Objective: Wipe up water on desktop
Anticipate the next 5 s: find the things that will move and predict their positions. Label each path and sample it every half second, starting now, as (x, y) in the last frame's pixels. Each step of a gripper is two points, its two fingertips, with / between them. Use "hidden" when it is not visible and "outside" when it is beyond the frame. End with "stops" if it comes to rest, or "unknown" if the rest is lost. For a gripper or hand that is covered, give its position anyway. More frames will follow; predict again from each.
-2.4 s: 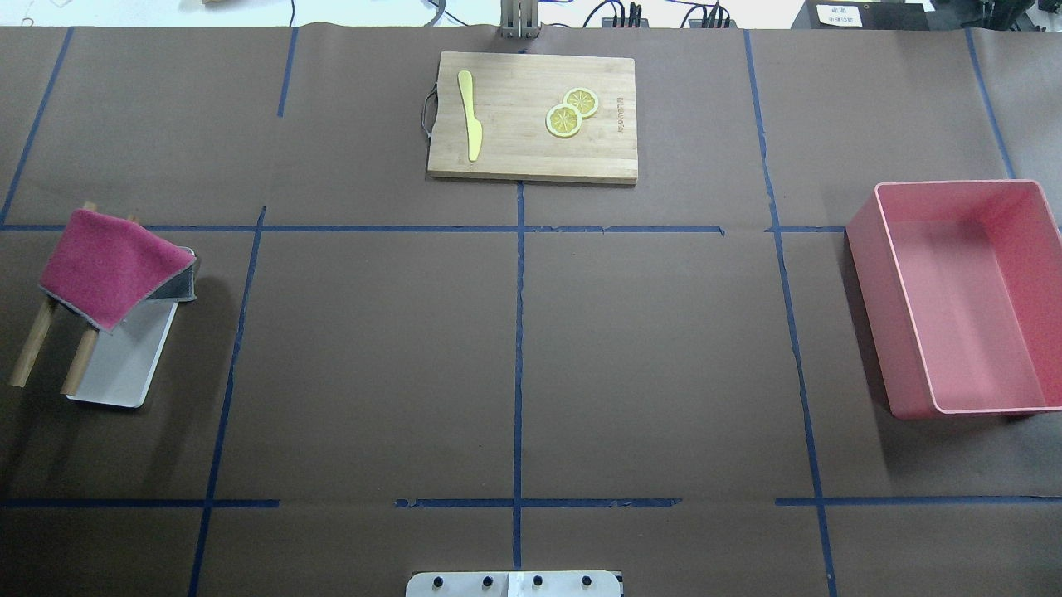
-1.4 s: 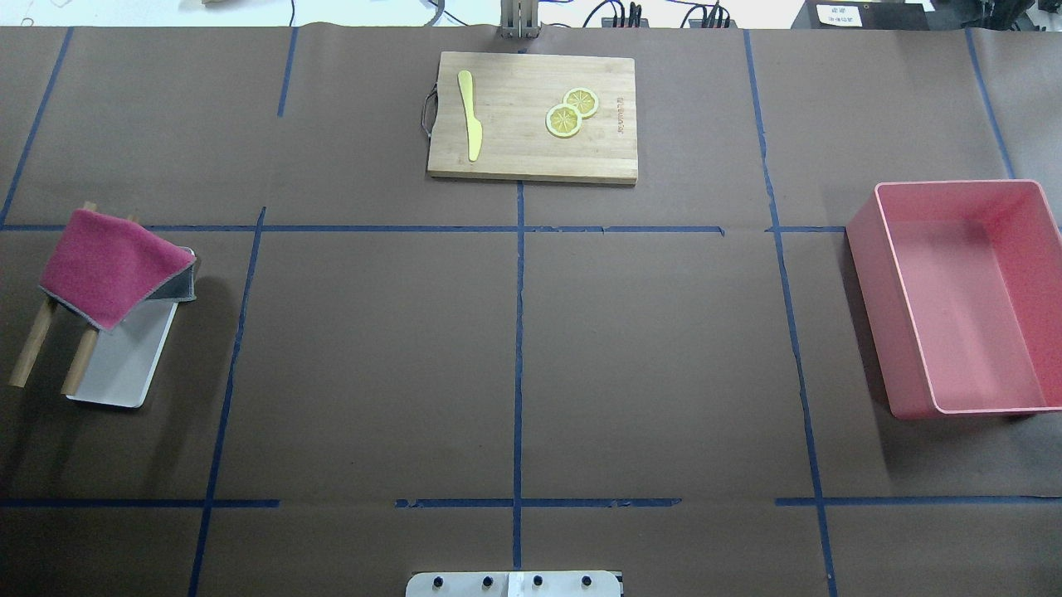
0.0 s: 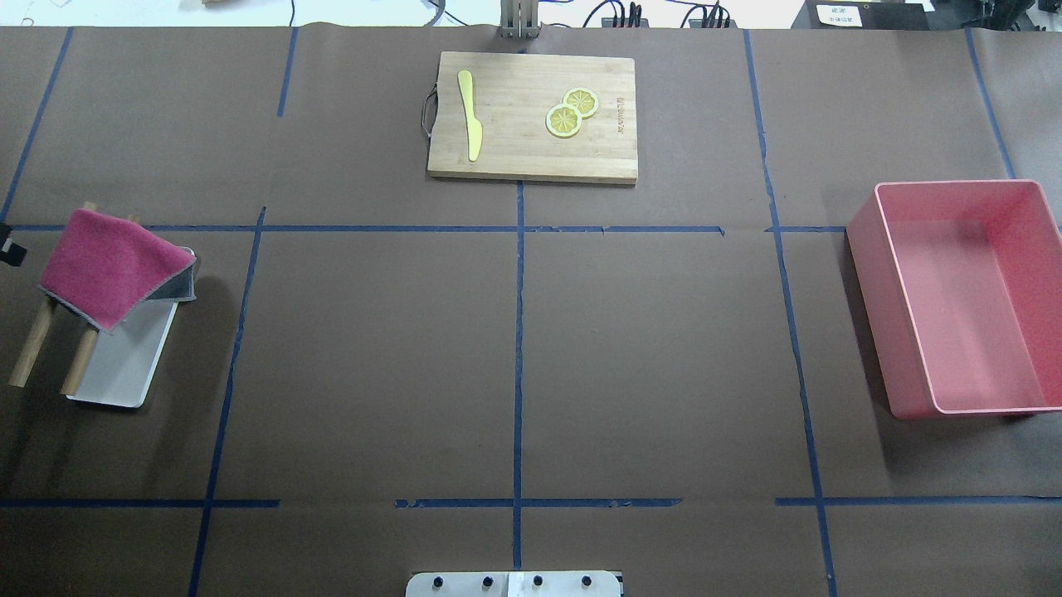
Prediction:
pink and grey cloth: (114, 269) (114, 269) (114, 269) (114, 269) (113, 264) (120, 241) (196, 215) (400, 254) (471, 263) (524, 280) (564, 296)
robot's left gripper: outside/(37, 261) (15, 249)/(73, 254) (36, 250)/(83, 254) (53, 253)/(77, 255) (69, 247)/(71, 247) (77, 228)/(79, 228) (194, 198)/(196, 197) (377, 230)/(379, 229) (466, 236)/(468, 235) (528, 253)/(529, 252) (566, 265)/(568, 263)
robot's right gripper: outside outside outside outside outside outside (1012, 260)/(1058, 246) (867, 245)/(912, 236) (733, 249)/(781, 233) (617, 297)/(676, 279) (573, 325)/(634, 299)

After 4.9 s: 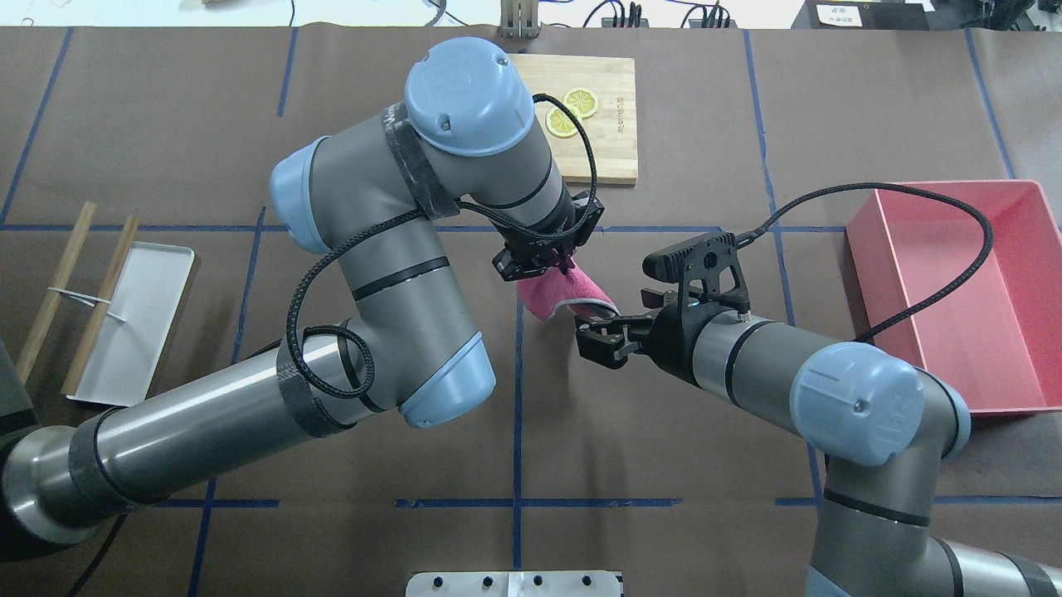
pink and grey cloth: (563, 294) (570, 303) (577, 313) (584, 314) (591, 313) (599, 325) (623, 361) (584, 375) (615, 362) (684, 348) (614, 348)
robot's left gripper: (562, 264)/(564, 263) (578, 267)/(579, 266) (589, 284)/(591, 282) (592, 287)/(596, 285) (582, 295)/(607, 276) (509, 261)/(558, 223) (372, 201)/(422, 171) (261, 149)/(314, 128) (168, 125)/(229, 110) (98, 129)/(166, 121) (40, 123)/(122, 120)
robot's right gripper: (579, 321)/(639, 297) (562, 332)/(623, 303) (560, 336)/(619, 306) (575, 328)/(612, 310) (596, 324)/(600, 322) (606, 349)/(611, 347) (635, 386)/(640, 386) (565, 380)/(569, 381) (607, 357)/(611, 358) (729, 353)/(734, 354) (624, 343)/(629, 344)

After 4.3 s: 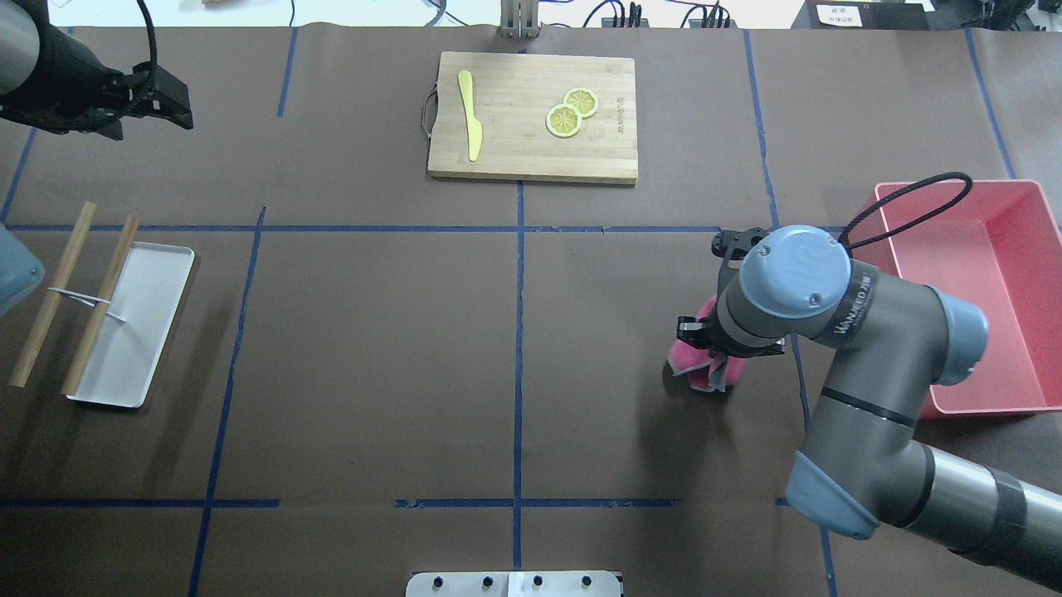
pink and grey cloth: (709, 348) (638, 348) (600, 350) (630, 355) (749, 338) (948, 286) (1028, 299) (1019, 300) (1002, 308) (982, 317) (982, 317)
robot's left gripper: (122, 130)/(187, 119) (61, 127)/(139, 122) (11, 122)/(95, 121) outside/(81, 124) outside/(74, 122) outside/(63, 133) outside/(61, 133) outside/(56, 140) outside/(20, 184) outside outside
robot's right gripper: (706, 351)/(710, 352) (674, 347)/(678, 348) (574, 340)/(578, 341) (659, 353)/(663, 354) (785, 329)/(790, 330) (984, 278)/(989, 279) (1053, 295)/(1058, 295) (1042, 295)/(1049, 295) (1017, 280)/outside outside outside

